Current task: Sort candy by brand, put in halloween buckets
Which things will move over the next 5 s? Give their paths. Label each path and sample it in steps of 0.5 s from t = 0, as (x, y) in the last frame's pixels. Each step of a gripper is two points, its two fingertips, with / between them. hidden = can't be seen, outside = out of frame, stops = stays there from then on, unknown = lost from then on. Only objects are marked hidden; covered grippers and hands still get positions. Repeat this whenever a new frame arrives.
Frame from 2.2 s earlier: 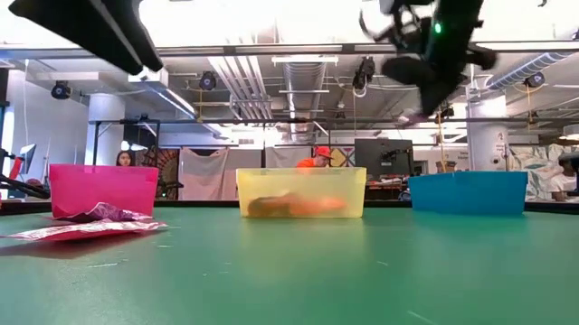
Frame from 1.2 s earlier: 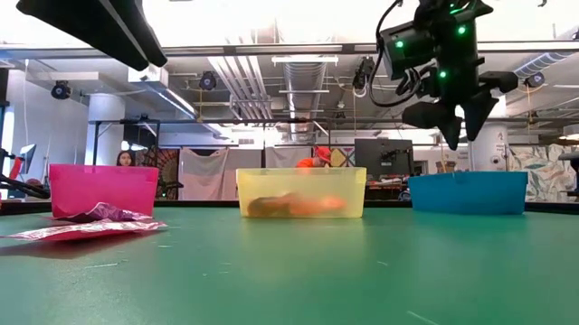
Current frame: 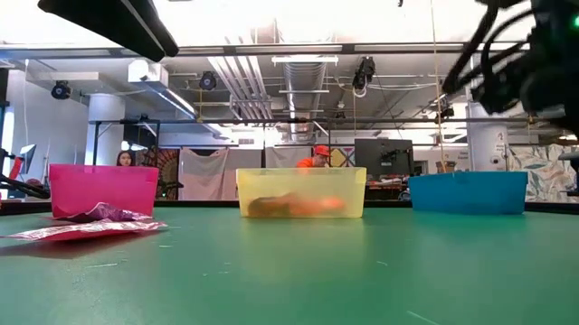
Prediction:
orange candy packet: hidden hidden (568, 193) (441, 132) (334, 146) (313, 202) stops
purple Skittles packet: (103, 214) (103, 214) (103, 214) (103, 214) (103, 214) (103, 214) (103, 214) (103, 214) (103, 214) (103, 213) (164, 120)
robot's left gripper: (176, 54)/(164, 57) (179, 51)/(168, 55) (178, 51)/(168, 55) (179, 51)/(168, 55) (180, 50)/(169, 55) (164, 63)/(149, 64) (101, 150)/(78, 158) (111, 181)/(95, 193) (103, 205)/(90, 217) (97, 216)/(94, 219) (156, 127)/(156, 127)
robot's right gripper: outside outside outside (420, 117)/(420, 117) (322, 95)/(323, 95) (310, 96)/(326, 103) (348, 61)/(362, 77) (349, 56)/(363, 71) (349, 58)/(364, 72) (349, 58)/(363, 72) (339, 57)/(350, 70)

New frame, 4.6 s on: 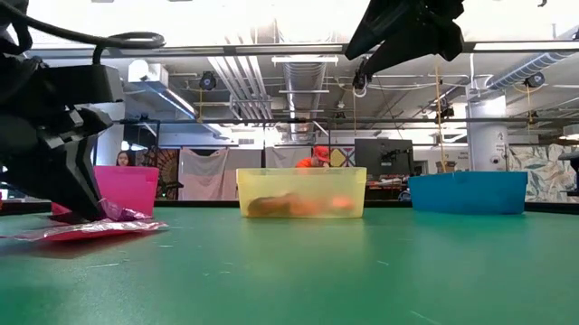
purple Skittles packet: (103, 212) (179, 97) (251, 27) (260, 17) (280, 26) (360, 95) (451, 136) hidden hidden hidden hidden
robot's left gripper: (97, 215)/(96, 215) (177, 85)/(177, 85) outside outside outside (248, 60)/(243, 54) (245, 64)/(241, 57) (243, 66)/(239, 58) (68, 125)/(50, 105) outside outside
robot's right gripper: (348, 58)/(363, 71) (327, 42)/(336, 57) outside/(307, 6) (295, 1)/(298, 17) (296, 4)/(296, 6) (367, 99)/(367, 100) (466, 133)/(467, 133) (466, 145)/(476, 141) (436, 140)/(457, 135) (414, 128)/(435, 127) (414, 129)/(435, 128)

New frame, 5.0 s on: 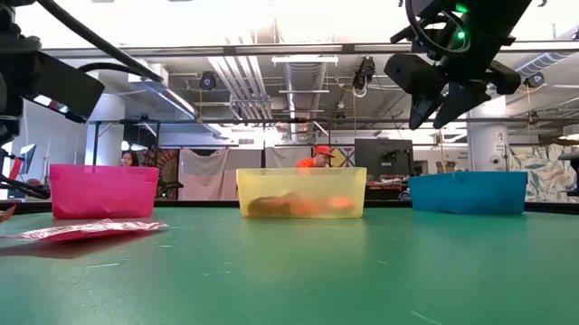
orange candy packet: (4, 214) (79, 139) (207, 117) (284, 160) (302, 190) (309, 194) stops
crinkled purple candy packet: hidden hidden hidden hidden hidden hidden hidden hidden hidden (552, 164) (437, 82)
robot's left gripper: outside (3, 161)/(2, 160) (238, 96)/(238, 96) (283, 140)/(283, 140) (285, 138)/(283, 142) (282, 71)/(278, 73) outside outside (211, 1)/outside (219, 1)/outside outside
robot's right gripper: (414, 129)/(435, 128) (413, 130)/(434, 129) (412, 130)/(433, 129) (409, 129)/(431, 129) (418, 139)/(439, 140) (516, 93)/(531, 112) outside outside outside outside (430, 81)/(431, 82)

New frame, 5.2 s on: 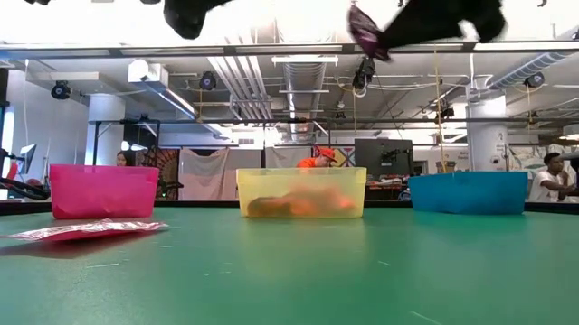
crinkled purple candy packet: (367, 32) (309, 19) (296, 19) (294, 25) (293, 30) (303, 7) (301, 8) (299, 4) (301, 4) (326, 33) (381, 90)
robot's left gripper: outside (282, 23)/outside (284, 20)/(290, 2) (286, 17)/(286, 16) (283, 29)/(283, 29) outside outside outside outside (280, 28)/(277, 15) (213, 83)/(202, 63)
robot's right gripper: (381, 50)/(382, 51) (314, 25)/(315, 25) (310, 25)/(311, 25) (305, 21)/(311, 23) outside outside/(327, 5) outside outside outside outside (414, 110)/(414, 110)

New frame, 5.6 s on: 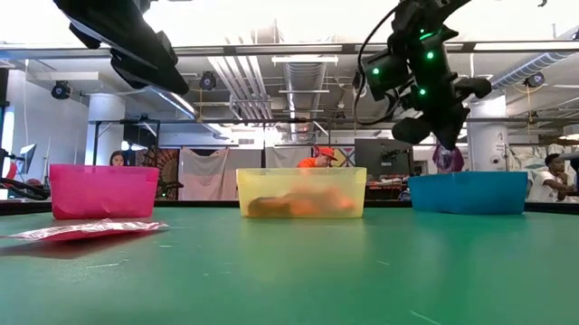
crinkled purple candy packet: (448, 158) (441, 175) hidden hidden hidden hidden hidden hidden hidden hidden hidden
robot's left gripper: (184, 87)/(171, 66) (154, 102)/(135, 81) (84, 150)/(30, 132) (81, 219)/(28, 237) (77, 248)/(38, 268) (48, 220)/(46, 220) (51, 197)/(34, 201) (59, 212)/outside (23, 217)/outside (54, 209)/outside (51, 210)/outside
robot's right gripper: (451, 145)/(452, 144) (438, 145)/(450, 137) (405, 109)/(423, 107) (401, 97)/(420, 99) (392, 101)/(411, 104) (389, 116)/(409, 117) (354, 103)/(374, 109) (219, 132)/(236, 141) (170, 190)/(171, 190) (168, 227)/(168, 227) (168, 230)/(168, 230)

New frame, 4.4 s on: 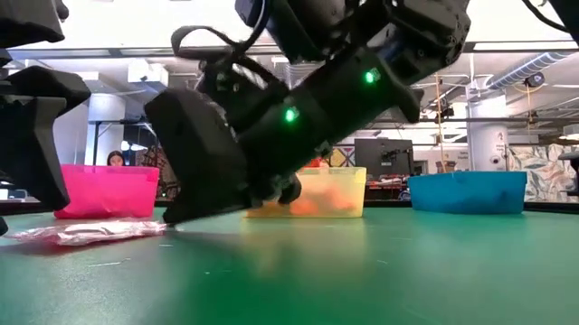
red candy packet: (89, 232) (82, 230) (88, 232) (99, 228) (111, 201) (118, 125) (106, 121) (106, 139) (107, 156) (96, 185) (89, 204)
robot's left gripper: (57, 207)/outside (42, 215)/outside (63, 206)/(7, 233) (79, 217)/(52, 236) (69, 211)/(69, 211) (95, 102)/(95, 102) (96, 108)/(96, 108) (88, 136)/(88, 136) (108, 129)/(108, 129) (109, 127)/(111, 130) outside
robot's right gripper: (173, 213)/(173, 213) (168, 229)/(168, 229) (167, 231)/(167, 231) (165, 234)/(165, 234) (168, 218)/(168, 218) (215, 108)/(215, 109) (236, 102)/(236, 103) (236, 104)/(236, 104) (237, 105)/(237, 105) (243, 104)/(244, 104) (283, 46)/(283, 46)

